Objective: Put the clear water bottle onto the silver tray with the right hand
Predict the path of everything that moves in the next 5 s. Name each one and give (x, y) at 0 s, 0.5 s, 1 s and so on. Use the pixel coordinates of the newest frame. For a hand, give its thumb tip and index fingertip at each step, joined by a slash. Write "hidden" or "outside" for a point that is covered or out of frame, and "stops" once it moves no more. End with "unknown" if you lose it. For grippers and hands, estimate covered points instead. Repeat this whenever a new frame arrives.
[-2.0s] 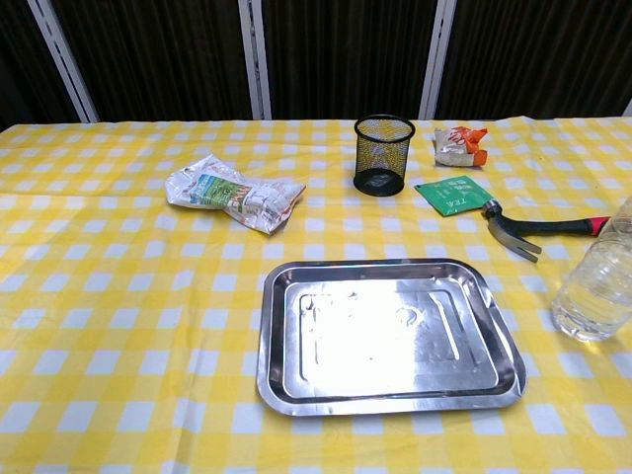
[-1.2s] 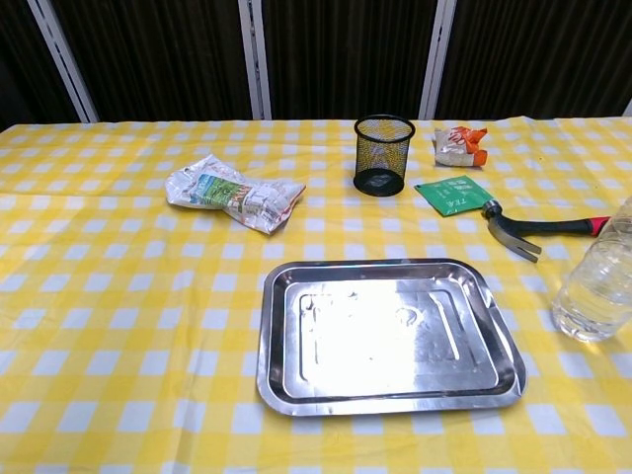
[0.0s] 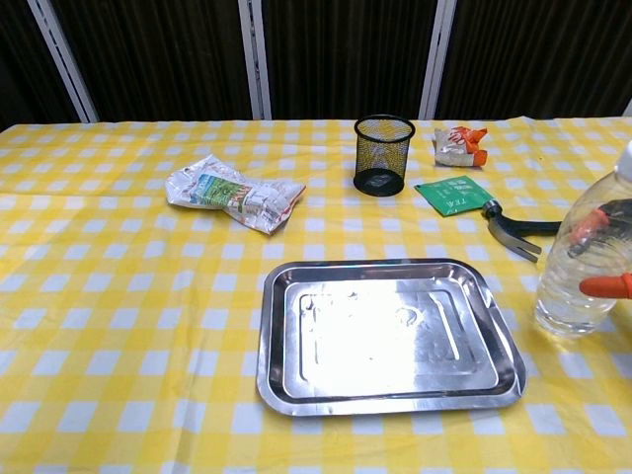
clear water bottle with white cap: (596, 242) (597, 209) (532, 206) (531, 182) (585, 79) (592, 120) (558, 216) (628, 75) (623, 87) (575, 171) (498, 150)
right robot hand: (581, 286)/(572, 238) (588, 245)/(582, 203) (509, 259)/(503, 213) (505, 243)/(496, 197) (580, 130)/(556, 92) (596, 156)/(566, 131) (540, 266)/(517, 227) outside outside (567, 206)/(540, 171) (467, 209)/(459, 166)

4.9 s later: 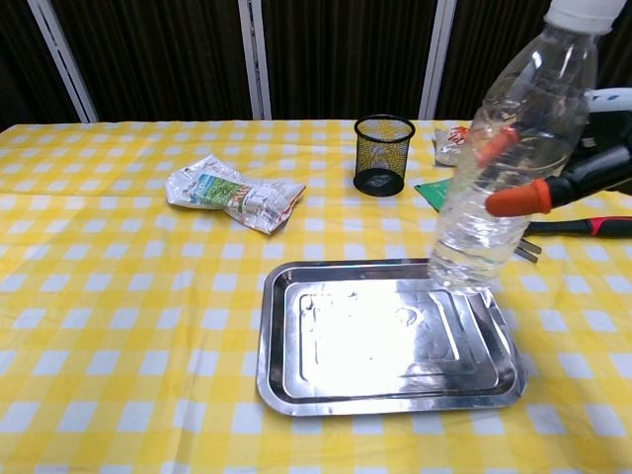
clear water bottle with white cap: (519, 146) (415, 166) (618, 160) (629, 191) (483, 161) (577, 156) (626, 189) (527, 206) (455, 216) (445, 230) (452, 251)
right robot hand: (487, 204)/(477, 162) (387, 228)/(388, 180) (614, 194)/(605, 158) outside (425, 210)/(426, 169) (563, 194)/(560, 159) outside (451, 258)/(448, 216) (430, 261)/(434, 220) (420, 274)/(427, 230) (430, 290)/(433, 244)

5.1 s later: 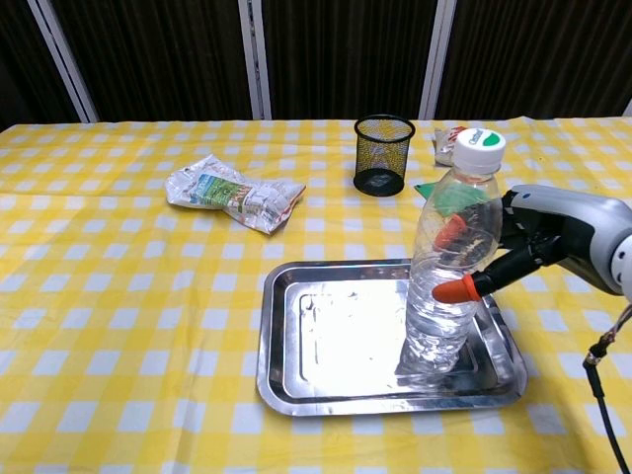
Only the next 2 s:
clear water bottle with white cap: (454, 255) (467, 261) (472, 265) stops
right robot hand: (433, 293)/(434, 247) (446, 305)/(442, 239) (472, 321)/(462, 233) (596, 337)/(551, 235) outside

